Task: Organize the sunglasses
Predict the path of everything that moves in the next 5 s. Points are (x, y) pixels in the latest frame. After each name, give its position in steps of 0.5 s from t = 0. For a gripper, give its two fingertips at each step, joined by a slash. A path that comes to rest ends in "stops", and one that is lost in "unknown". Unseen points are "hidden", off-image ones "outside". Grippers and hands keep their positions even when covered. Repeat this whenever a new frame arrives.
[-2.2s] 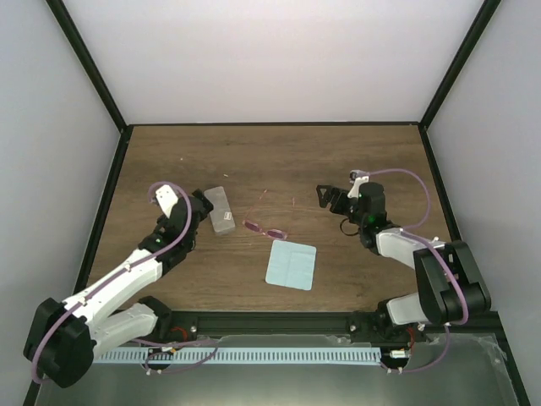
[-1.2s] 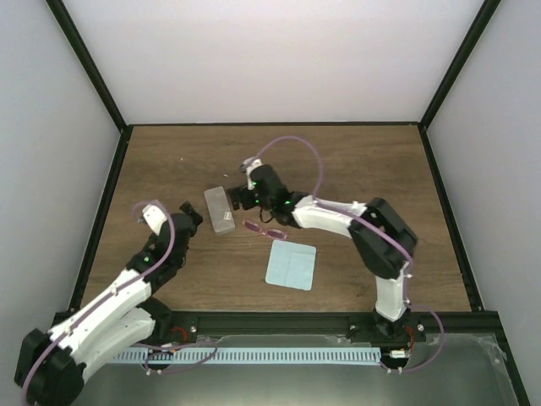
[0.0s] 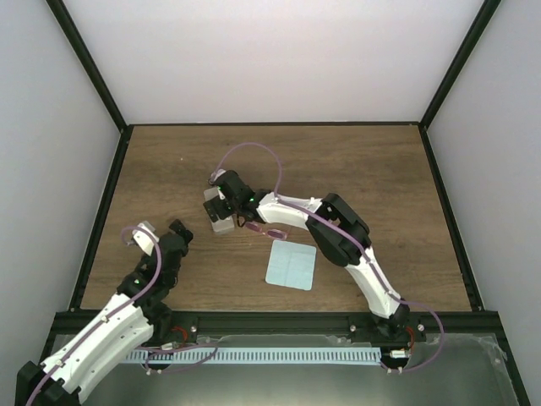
grey glasses case with green lining: (219, 210) (219, 211) (220, 211) (234, 211) (259, 201) (267, 204) (263, 224) (254, 237) (248, 236) stops
pink sunglasses: (267, 224) (267, 224) (268, 224) (271, 223) (279, 220) stops
robot's left gripper: (158, 242)/(180, 221) (159, 242)/(181, 221) (159, 241)/(180, 221) (160, 240)/(181, 220) (176, 230)/(198, 215) (206, 223)/(226, 215) (182, 217)/(201, 206) (178, 228)/(199, 214) stops
robot's right gripper: (206, 208)/(230, 194) (207, 211)/(228, 198) (209, 208)/(228, 198) (223, 210)/(241, 203) (251, 192)/(266, 189) (262, 198)/(272, 196) (260, 217)/(273, 212) (243, 234)/(258, 227) (235, 235)/(254, 224) stops

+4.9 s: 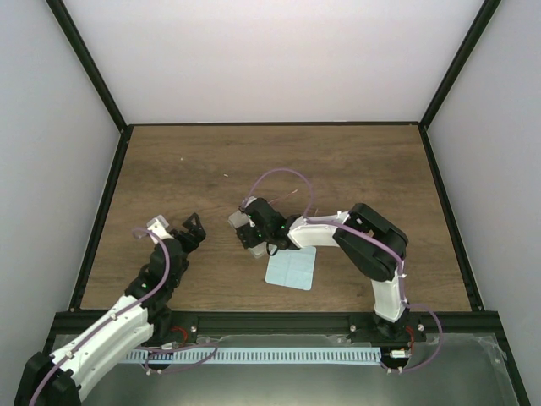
grey glasses case with green lining: (249, 234) (250, 235) (256, 230) (270, 206) (269, 210) (268, 213) (268, 214) (275, 214) (277, 215) (276, 214) (265, 218)
robot's left gripper: (176, 230)/(198, 215) (179, 231)/(201, 217) (186, 228)/(208, 215) (221, 227)/(238, 223) (238, 220)/(253, 222) (249, 226)/(265, 226) (246, 223)/(263, 223) (249, 220)/(266, 219) (251, 220)/(267, 219) (251, 220)/(267, 218) (232, 228)/(250, 220)
robot's right gripper: (238, 234)/(256, 225) (240, 233)/(256, 225) (244, 230)/(261, 222) (259, 202)/(276, 197) (260, 209)/(276, 204) (258, 210)/(274, 205) (257, 211)/(273, 205) (263, 211)/(279, 206) (266, 212)/(282, 207) (268, 211)/(283, 206) (260, 214)/(272, 206)

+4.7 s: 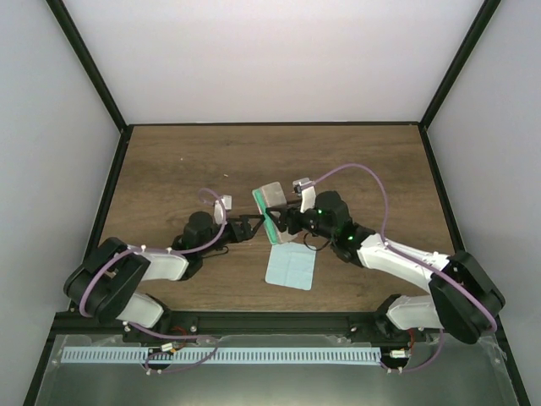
grey glasses case with green lining: (275, 213) (259, 221) (243, 227) (231, 228) (231, 225) (230, 225) (230, 226) (229, 225) (229, 222) (231, 216) (233, 214)
robot's left gripper: (247, 219)/(263, 217) (227, 226)/(245, 218) (164, 232)/(178, 214) (176, 245)/(194, 229) (178, 238)/(195, 223) (181, 239)/(199, 225) (193, 230)/(209, 221) (177, 231)/(194, 217) (175, 234)/(192, 220) (176, 234)/(195, 220) (184, 232)/(206, 219)
robot's right gripper: (267, 210)/(281, 205) (257, 216)/(268, 209) (235, 223)/(245, 219) (224, 220)/(235, 218) (224, 214)/(239, 210) (237, 210)/(253, 203) (243, 236)/(248, 233) (229, 263)/(233, 261) (227, 252)/(232, 250) (235, 238)/(241, 236) (242, 250)/(250, 246)

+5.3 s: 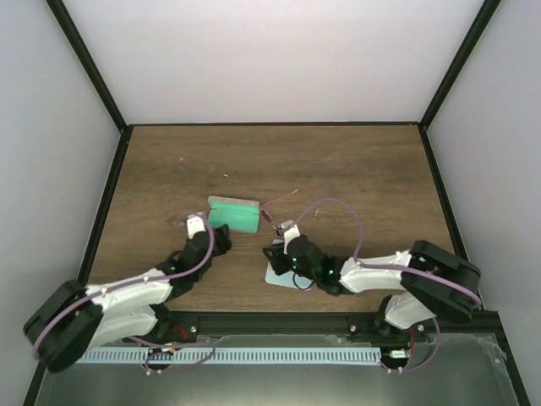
grey glasses case with green lining: (233, 215) (233, 215) (233, 215) (233, 214) (231, 213) (230, 213) (229, 211) (223, 207) stops
pink sunglasses: (281, 220) (281, 220) (281, 219) (284, 217) (290, 215) (290, 214) (291, 212) (293, 203) stops
light blue cleaning cloth: (291, 265) (291, 265) (291, 265) (292, 263) (295, 261) (297, 256) (297, 253) (293, 253) (293, 253) (302, 251) (309, 251)
robot's left gripper: (210, 231)/(228, 226) (257, 233)/(270, 234) (272, 240)/(285, 243) (282, 230)/(297, 233) (268, 221)/(294, 224) (264, 225)/(289, 229) (268, 219)/(294, 222) (267, 204)/(292, 204) (265, 202)/(290, 201) (265, 203)/(289, 203) (282, 214)/(300, 217)
robot's right gripper: (265, 249)/(272, 247) (303, 247)/(303, 247) (306, 261)/(308, 261) (306, 260)/(309, 260) (311, 255)/(314, 255) (305, 237)/(309, 238) (305, 239)/(311, 240) (294, 247)/(300, 247) (288, 258)/(293, 258) (302, 258)/(309, 259) (320, 245)/(329, 247)

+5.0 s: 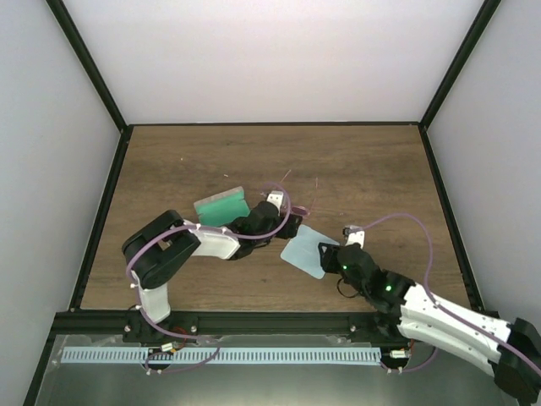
light blue cleaning cloth: (309, 251) (309, 253) (309, 250) (299, 241) stops
robot's left gripper: (284, 215)/(301, 218) (304, 225)/(319, 229) (300, 222)/(316, 226) (281, 221)/(300, 222) (275, 214)/(300, 216) (262, 219)/(283, 220) (267, 218)/(280, 218) (273, 218)/(282, 218) (276, 219)/(278, 219) (275, 220)/(275, 220) (271, 220)/(277, 220)
robot's right gripper: (321, 244)/(330, 246) (327, 243)/(338, 245) (328, 244)/(339, 247) (323, 246)/(335, 248) (319, 228)/(331, 230) (310, 210)/(323, 211) (304, 212)/(314, 212) (305, 207)/(315, 207) (306, 208)/(316, 208) (306, 208)/(316, 208) (303, 211)/(313, 211)

